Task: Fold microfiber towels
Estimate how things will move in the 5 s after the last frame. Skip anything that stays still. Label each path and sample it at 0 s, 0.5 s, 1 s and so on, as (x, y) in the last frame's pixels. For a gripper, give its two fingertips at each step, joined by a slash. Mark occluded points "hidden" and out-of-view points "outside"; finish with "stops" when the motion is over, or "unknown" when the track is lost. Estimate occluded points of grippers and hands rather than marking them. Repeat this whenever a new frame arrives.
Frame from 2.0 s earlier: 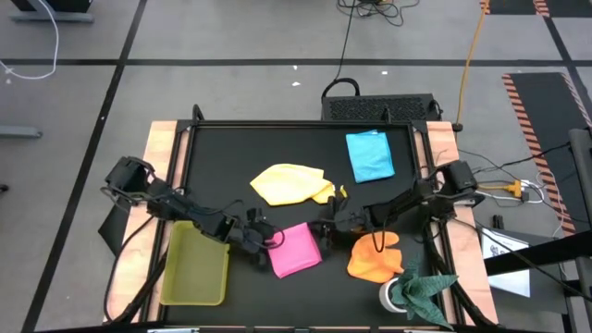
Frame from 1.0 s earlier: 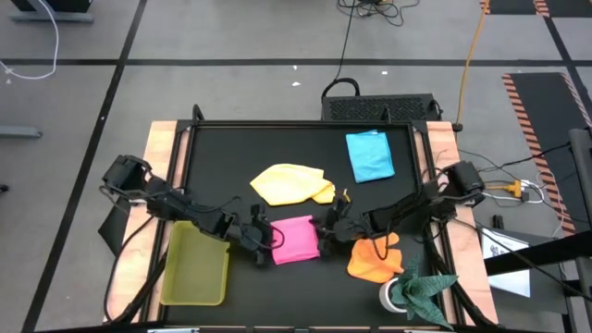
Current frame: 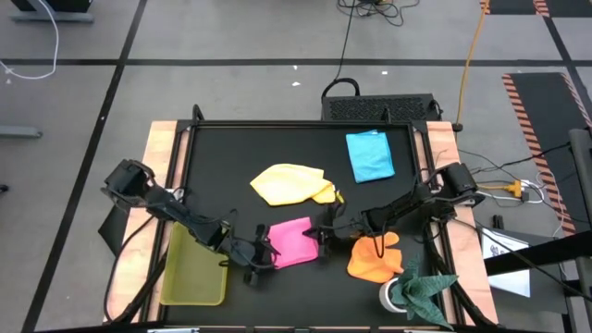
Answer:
left gripper: (279, 255)/(272, 240) (277, 247)/(279, 240) (279, 238)/(280, 235) (278, 231)/(278, 228) (278, 236)/(278, 233) (275, 232)/(276, 229) (281, 237)/(282, 229) (286, 237)/(287, 231) (288, 233)/(289, 231) (285, 233)/(286, 231) (281, 231)/(282, 228)
right gripper: (303, 235)/(302, 231) (305, 246)/(307, 237) (304, 233)/(305, 225) (303, 219)/(303, 216) (305, 223)/(305, 219) (309, 224)/(309, 220) (312, 236)/(312, 233) (313, 241)/(314, 238) (313, 241)/(314, 238) (314, 239)/(314, 235) (317, 233)/(317, 228)

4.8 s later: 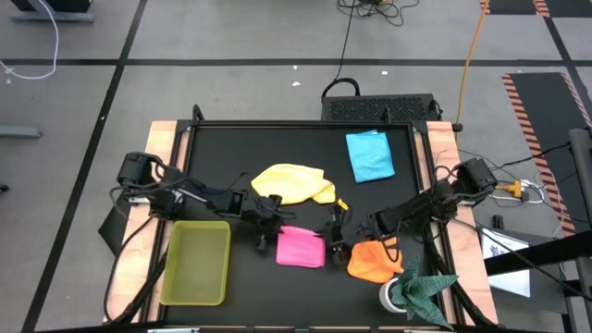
left gripper: (282, 234)/(283, 231) (280, 229)/(281, 226) (284, 232)/(285, 229) (283, 232)/(284, 228) (281, 224)/(282, 221) (282, 228)/(283, 225) (285, 235)/(286, 231) (287, 242)/(288, 238) (283, 252)/(284, 246) (277, 264)/(278, 253) (280, 262)/(281, 252)
right gripper: (315, 237)/(315, 232) (319, 230)/(319, 223) (317, 232)/(316, 218) (302, 232)/(301, 218) (302, 228)/(305, 219) (304, 230)/(307, 223) (306, 234)/(309, 228) (308, 239)/(310, 232) stops

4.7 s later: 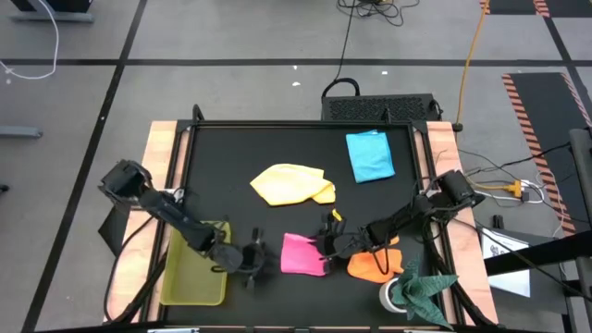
pink microfiber towel: (303, 254) (304, 245) (304, 236) (304, 227) stops
left gripper: (275, 268)/(276, 256) (283, 258)/(284, 249) (291, 247)/(292, 241) (300, 237)/(301, 233) (301, 239)/(302, 235) (299, 264)/(300, 251) (302, 230)/(302, 222) (291, 221)/(292, 217) (294, 222)/(295, 218) (294, 226)/(295, 223) (295, 226)/(296, 222)
right gripper: (309, 244)/(310, 238) (309, 238)/(310, 232) (308, 232)/(309, 226) (308, 227)/(309, 220) (308, 235)/(308, 228) (303, 236)/(303, 225) (308, 239)/(306, 222) (314, 233)/(314, 229) (312, 234)/(313, 231) (312, 235)/(313, 231) (312, 233)/(313, 226)

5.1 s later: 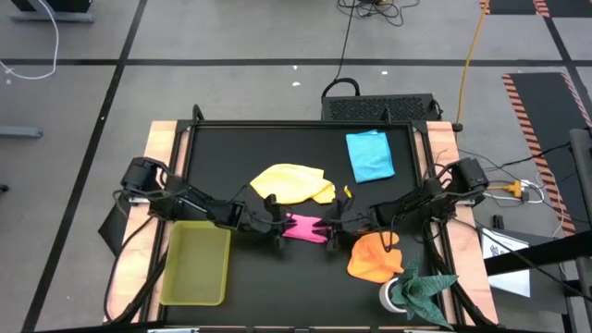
olive green plastic tray: (195, 263) (195, 263) (195, 263) (195, 263) (195, 261) (208, 264) (230, 262) (240, 263) stops
left gripper: (296, 226)/(296, 221) (292, 229)/(292, 225) (268, 253)/(267, 238) (227, 244)/(221, 230) (210, 233)/(210, 223) (221, 231)/(222, 223) (240, 230)/(240, 222) (244, 231)/(244, 221) (259, 232)/(258, 222) (278, 233)/(275, 223) (297, 234)/(291, 225)
right gripper: (312, 232)/(313, 225) (313, 231)/(314, 228) (313, 238)/(313, 227) (313, 238)/(313, 227) (313, 238)/(313, 227) (313, 238)/(313, 227) (315, 240)/(314, 228) (317, 240)/(317, 228) (321, 247)/(320, 235) (326, 256)/(324, 244) (330, 265)/(328, 253)

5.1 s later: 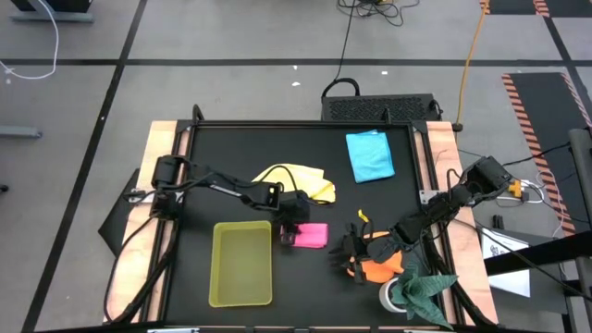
pink microfiber towel: (304, 235) (302, 236) (286, 244) (247, 250) (244, 241) (243, 238) (243, 237) (243, 236) (243, 235) stops
left gripper: (298, 233)/(292, 226) (295, 233)/(292, 230) (278, 241)/(276, 236) (240, 249)/(238, 244) (238, 240)/(236, 236) (234, 237)/(231, 232) (231, 238)/(228, 233) (230, 240)/(227, 234) (231, 241)/(228, 235) (231, 243)/(228, 239) (238, 253)/(236, 247)
right gripper: (330, 265)/(328, 253) (332, 268)/(330, 256) (335, 279)/(332, 265) stops

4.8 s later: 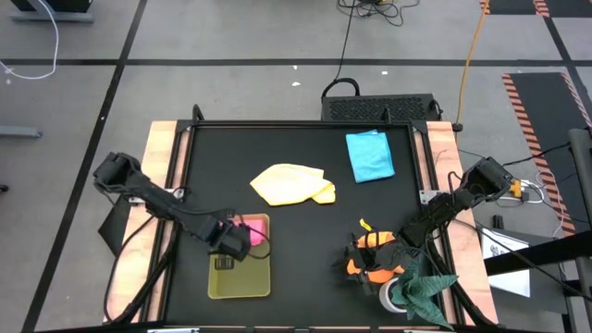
pink microfiber towel: (240, 232) (240, 232) (240, 232) (240, 232) (240, 232) (240, 232) (231, 225) (223, 217) stops
olive green plastic tray: (240, 256) (240, 256) (240, 256) (240, 256) (240, 256) (239, 256) (222, 243) (211, 232) stops
left gripper: (230, 243)/(228, 239) (250, 268)/(249, 259) (264, 263)/(264, 256) (239, 266)/(235, 256) (216, 260)/(203, 251) (215, 261)/(207, 257) (204, 248)/(197, 244) (193, 236)/(187, 232) (193, 233)/(182, 227) (220, 230)/(207, 221) (279, 220)/(273, 206)
right gripper: (335, 279)/(332, 265) (334, 275)/(332, 260) (320, 248)/(320, 234) (310, 238)/(310, 224) (307, 242)/(308, 228) (307, 242)/(308, 228) (308, 242)/(309, 228) (309, 242)/(310, 228) (312, 241)/(314, 228) (320, 236)/(322, 223) (332, 225)/(336, 212)

